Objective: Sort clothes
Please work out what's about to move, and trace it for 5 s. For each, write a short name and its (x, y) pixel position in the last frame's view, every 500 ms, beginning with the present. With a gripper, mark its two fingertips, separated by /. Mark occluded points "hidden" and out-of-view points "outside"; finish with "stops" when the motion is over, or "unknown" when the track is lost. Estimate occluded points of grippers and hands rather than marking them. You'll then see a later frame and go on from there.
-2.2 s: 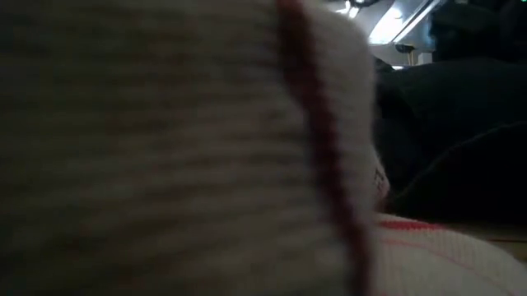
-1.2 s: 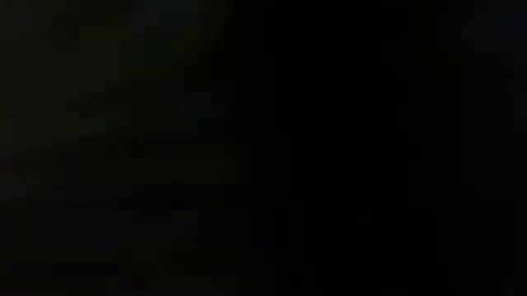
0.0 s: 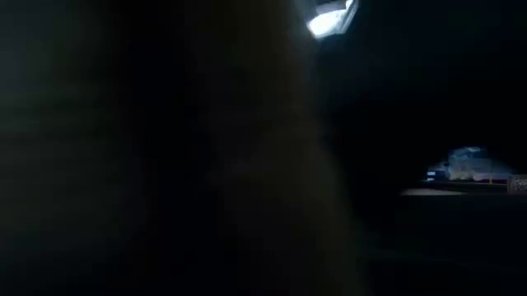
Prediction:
dark denim jeans: (387, 144) (349, 144) (293, 147) (278, 150) (275, 154) (266, 169) (255, 187) (243, 165) (245, 156) (254, 160) (253, 167)
white sock with red stripe: (165, 148) (126, 152) (107, 169) (105, 169) (107, 164) (86, 170) (48, 181) (56, 176) stops
crumpled cream sock: hidden (416, 171) (388, 179) (399, 180) (415, 178) (398, 177) (368, 175) (363, 177) (366, 178) (373, 178) (373, 178)
right gripper: outside outside outside outside outside (122, 64)/(139, 73) (97, 85)/(114, 93) outside outside outside (102, 54)/(133, 62)

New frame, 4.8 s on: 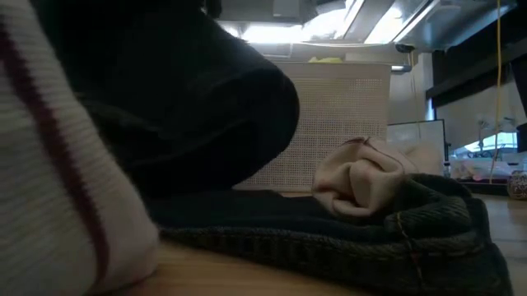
dark denim jeans: (251, 160) (255, 177) (266, 170) (258, 155) (255, 156) (255, 160) (267, 163) (264, 147) (269, 155) (305, 161) (324, 156)
crumpled cream sock: (373, 178) (373, 178) (456, 180) (472, 179) (471, 179) (470, 179) (507, 183) (522, 185) (517, 184) (486, 179) (465, 177)
right gripper: (107, 33)/(132, 41) (95, 86)/(136, 95) (163, 100)/(191, 105) (147, 63)/(169, 67) (133, 68)/(155, 74) (124, 86)/(148, 95) (168, 95)/(186, 100) (173, 57)/(189, 61) (197, 31)/(213, 37) outside outside

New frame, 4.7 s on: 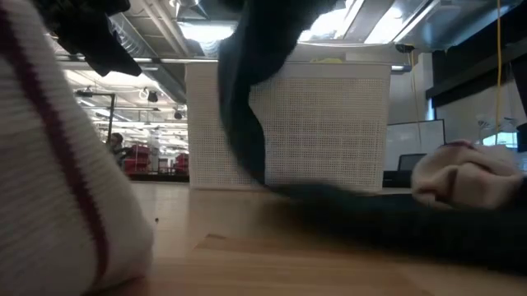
dark denim jeans: (325, 156) (323, 156) (322, 156) (321, 156) (321, 158) (310, 129) (295, 93) (281, 57) (280, 67) (282, 80) (282, 71)
crumpled cream sock: (468, 177) (463, 178) (458, 178) (457, 178) (457, 178) hidden hidden hidden hidden hidden hidden
left gripper: (142, 71)/(136, 76) (139, 78)/(133, 83) (136, 86)/(130, 91) (135, 87)/(129, 92) (135, 87)/(129, 92) (135, 87)/(129, 92) (136, 87)/(130, 92) (136, 87)/(130, 92) (140, 82)/(134, 88) (141, 81)/(135, 86) (138, 84)/(132, 90)
right gripper: outside outside outside outside (268, 156)/(288, 152) outside outside outside (280, 78)/(292, 81) (290, 88)/(304, 90) (301, 54)/(322, 58)

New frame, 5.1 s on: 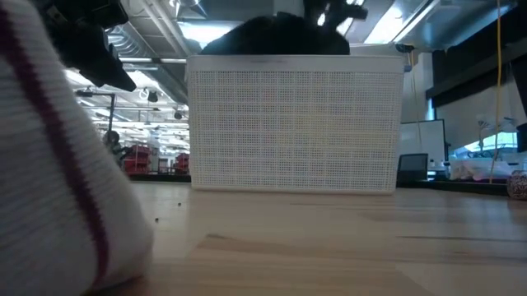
left gripper: (137, 86)/(131, 91) (133, 85)/(128, 90) (129, 81)/(124, 87) (121, 83)/(114, 88) (112, 85)/(105, 90) (104, 88)/(95, 94) (103, 99)/(91, 107) (112, 115)/(96, 125) (118, 124)/(101, 135) outside outside
right gripper: (303, 41)/(325, 45) (298, 7)/(311, 16) outside outside outside (79, 96)/(106, 111) (93, 105)/(147, 117) (110, 108)/(160, 113) (114, 100)/(163, 104) (132, 70)/(177, 68) (123, 66)/(167, 68)

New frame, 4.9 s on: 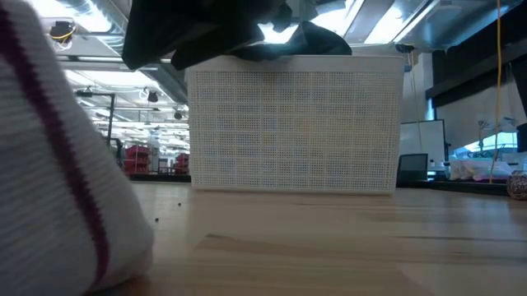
dark denim jeans: (286, 74) (286, 74) (286, 74) (286, 74) (286, 74) (286, 74) (286, 74) (286, 74) (286, 74) (286, 82) (284, 95)
white sock with red stripe: (58, 169) (58, 169) (58, 169) (59, 171) (84, 187) (109, 148) hidden hidden hidden hidden hidden
right gripper: (129, 68)/(175, 69) (99, 55)/(134, 62) (68, 42)/(92, 55) (71, 87)/(96, 126) (138, 182)/(161, 210) (169, 86)/(188, 90) outside outside outside (267, 48)/(286, 50) (268, 83)/(292, 87)

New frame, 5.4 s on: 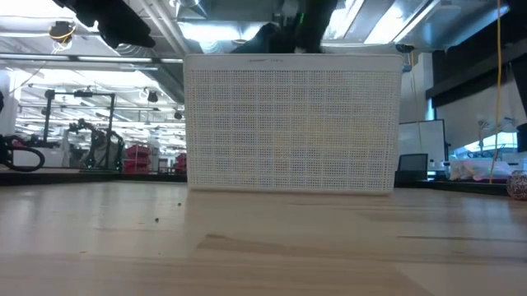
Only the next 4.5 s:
dark denim jeans: (278, 87) (278, 87) (278, 87) (289, 85) (306, 82) (317, 81) stops
white perforated laundry basket: (292, 123) (292, 123) (292, 123) (302, 122) (319, 120) (328, 119) stops
left gripper: (151, 30)/(155, 44) (143, 14)/(151, 32) (138, 16)/(146, 33) (140, 17)/(147, 32) (137, 25)/(145, 39) (142, 10)/(141, 15) (139, 11)/(150, 32) (137, 26)/(148, 46) (135, 42)/(145, 59) (133, 58)/(143, 73)
right gripper: (268, 70)/(292, 74) outside (306, 10)/(317, 15) (350, 4)/(368, 15) (405, 6)/(420, 21) (450, 29)/(454, 38) (432, 54)/(436, 63) (431, 56)/(434, 64) (429, 57)/(432, 64) (427, 58)/(431, 65)

